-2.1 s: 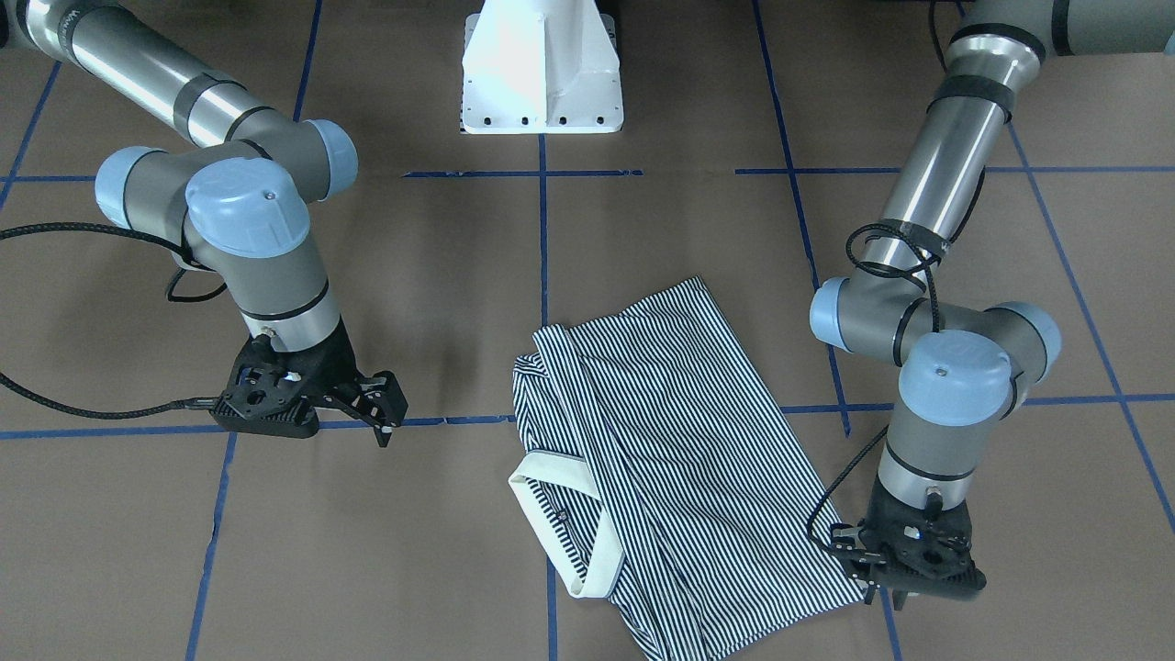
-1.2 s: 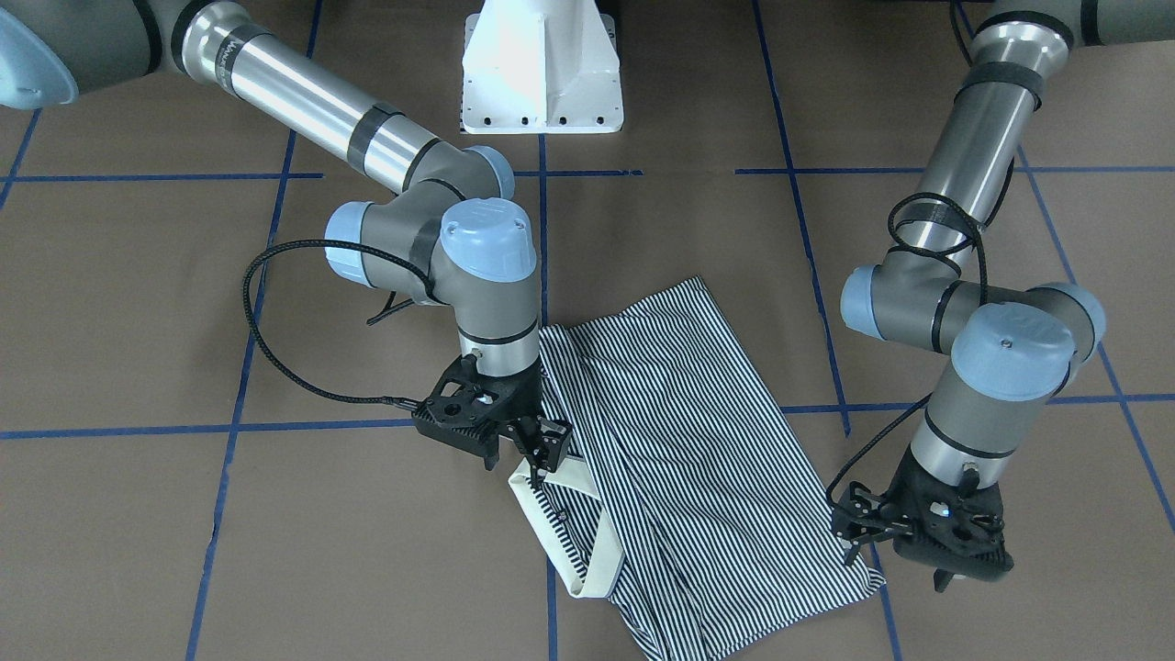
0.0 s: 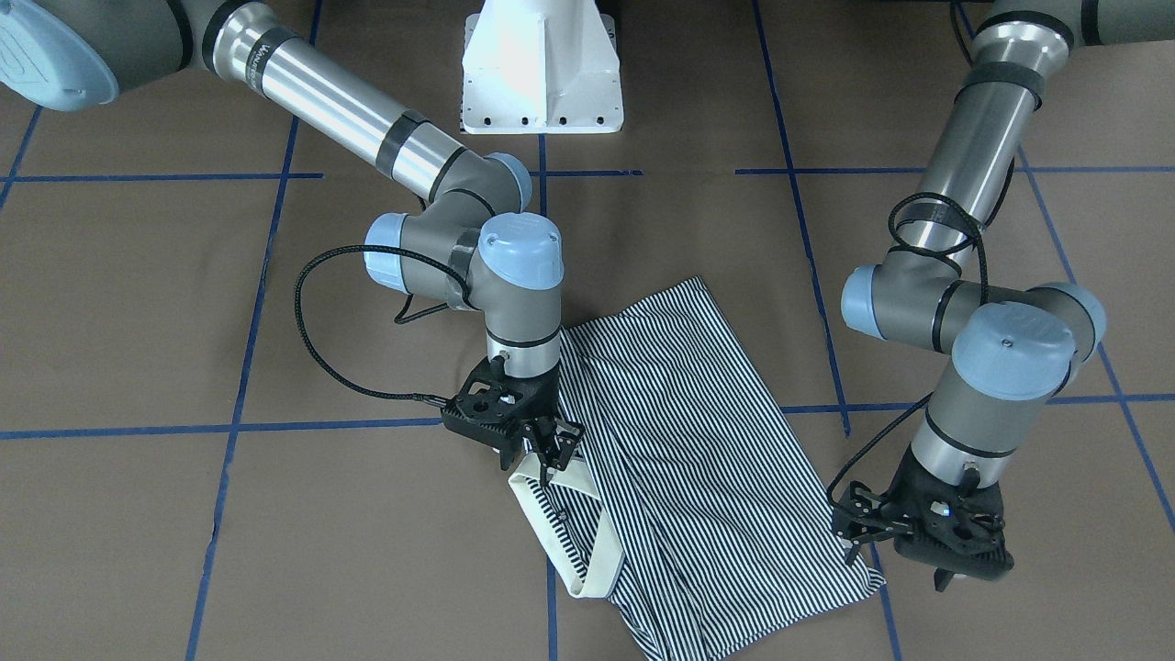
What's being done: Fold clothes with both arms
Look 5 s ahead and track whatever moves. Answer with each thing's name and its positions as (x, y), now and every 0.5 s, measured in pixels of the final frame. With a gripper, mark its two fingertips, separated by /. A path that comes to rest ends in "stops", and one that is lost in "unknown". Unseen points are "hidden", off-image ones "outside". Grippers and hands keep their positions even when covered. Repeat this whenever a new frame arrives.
striped shirt with white collar: (674, 472) (674, 472) (673, 471) (670, 467) (625, 443) (580, 420) stops
robot's left gripper: (934, 585)/(851, 560) (935, 584)/(852, 560) (934, 583)/(851, 559) (935, 580)/(852, 555) (933, 580)/(850, 555) (931, 580)/(848, 555) (928, 579)/(845, 553) (924, 566)/(842, 539) (921, 559)/(840, 531) stops
robot's right gripper: (547, 482)/(510, 467) (544, 481)/(511, 469) (531, 475)/(526, 473) (524, 442)/(519, 440) (458, 368)/(454, 367) (458, 337)/(423, 334) (506, 278)/(440, 283) (545, 254)/(489, 261) (547, 259)/(507, 266) (545, 255)/(514, 262) (541, 254)/(523, 258)

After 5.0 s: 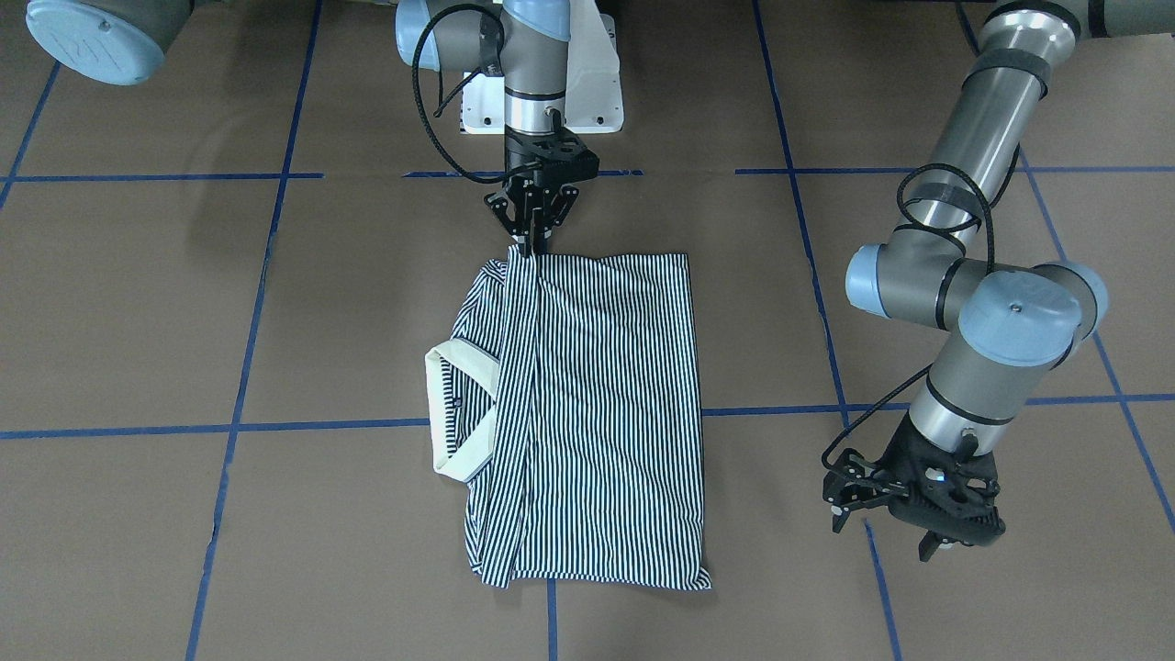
robot's right gripper: (542, 253)/(522, 258) (532, 257)/(531, 257) (504, 258)/(503, 258) (476, 250)/(476, 250) (490, 237)/(461, 240) (495, 253)/(431, 260) (511, 275)/(450, 282) (502, 277)/(445, 285) (490, 285)/(434, 294) (460, 294)/(403, 303) (431, 301)/(369, 311)

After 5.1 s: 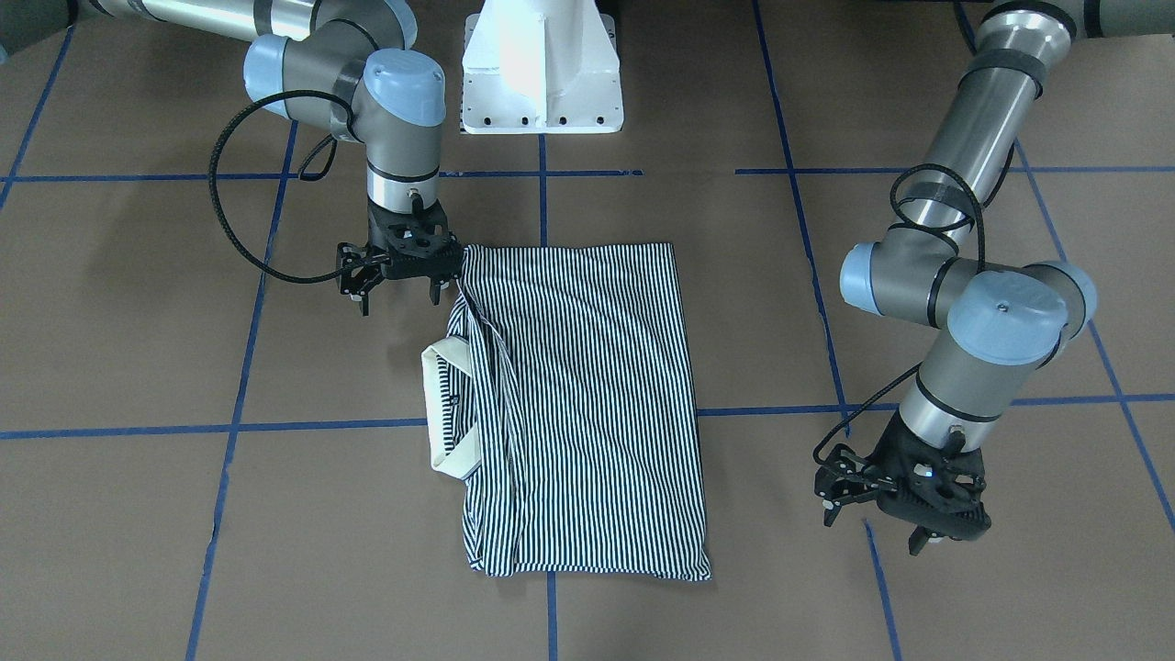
robot's right gripper: (434, 303)/(370, 313) (495, 324)/(427, 334) (517, 341)/(451, 348) (517, 355)/(453, 359) (510, 356)/(448, 360) (488, 364)/(425, 368) (440, 380)/(373, 384) (455, 370)/(385, 376) (523, 398)/(452, 401) (519, 414)/(451, 417) (492, 426)/(424, 430)

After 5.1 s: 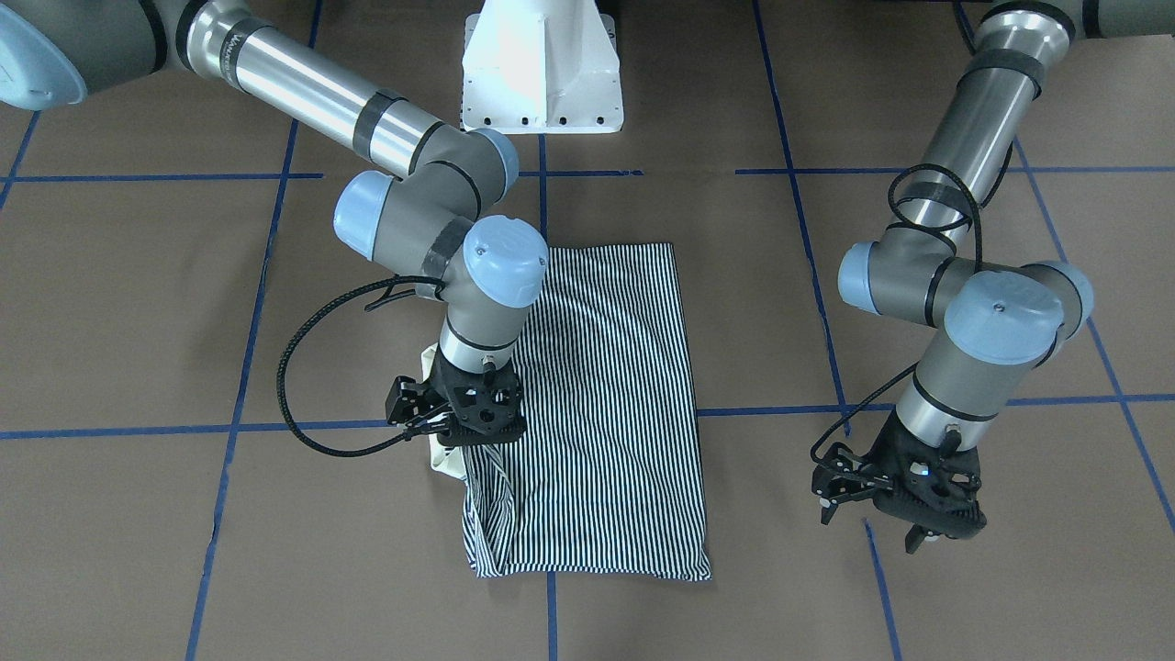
robot's left gripper: (904, 547)/(827, 520) (899, 547)/(822, 519) (825, 482)/(753, 456) (731, 328)/(672, 304) (683, 243)/(638, 231) (667, 253)/(645, 252) (676, 262)/(652, 262) (678, 264)/(654, 264) (674, 263)/(650, 263) (668, 259)/(644, 259) (662, 255)/(641, 255)
robot's right gripper: (478, 431)/(409, 435) (392, 454)/(317, 461) (406, 372)/(324, 380) (441, 242)/(369, 243) (480, 204)/(424, 204) stops

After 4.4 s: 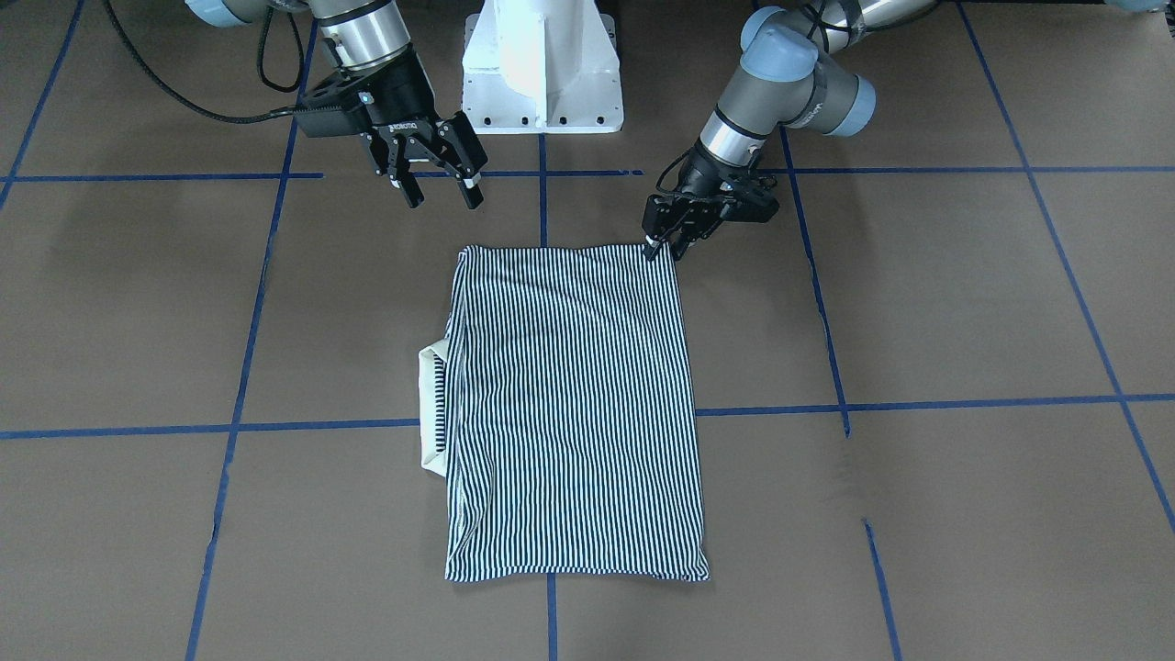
robot's left gripper: (670, 260)/(646, 260) (663, 255)/(641, 255) (650, 255)/(649, 255) (646, 253)/(645, 253) stops
robot's right gripper: (476, 207)/(421, 207) (476, 207)/(421, 207) (477, 206)/(424, 206) (487, 203)/(448, 193) (494, 221)/(459, 206) (497, 234)/(460, 218) (514, 252)/(476, 234) (510, 267)/(474, 248) stops

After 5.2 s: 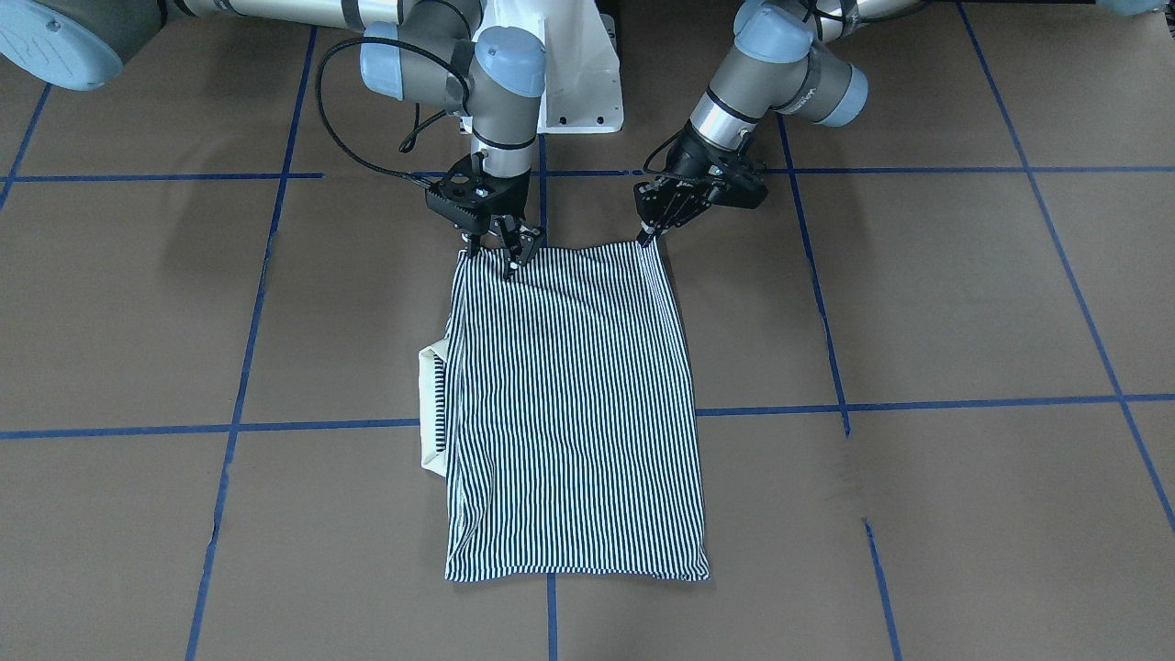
striped shirt with white collar: (569, 415) (569, 414) (569, 409) (565, 353) (563, 309) (569, 343) (574, 366) (575, 374) stops
robot's left gripper: (642, 247)/(641, 247) (642, 247)/(641, 247) (639, 241)/(637, 241) (626, 169)/(625, 169) (622, 152)/(621, 152) (640, 213)/(638, 212) (658, 303)/(657, 303) (671, 375)/(669, 375) (684, 403)/(682, 403) (695, 407)/(678, 407) (779, 417)/(712, 401)
robot's right gripper: (508, 276)/(475, 257) (496, 271)/(489, 267) (507, 267)/(505, 266) (490, 217)/(488, 216) (479, 178)/(476, 177) (501, 264)/(498, 263) (522, 375)/(520, 374) (516, 398)/(514, 397) (512, 402)/(510, 400) (519, 411)/(496, 399) (564, 391)/(499, 375)

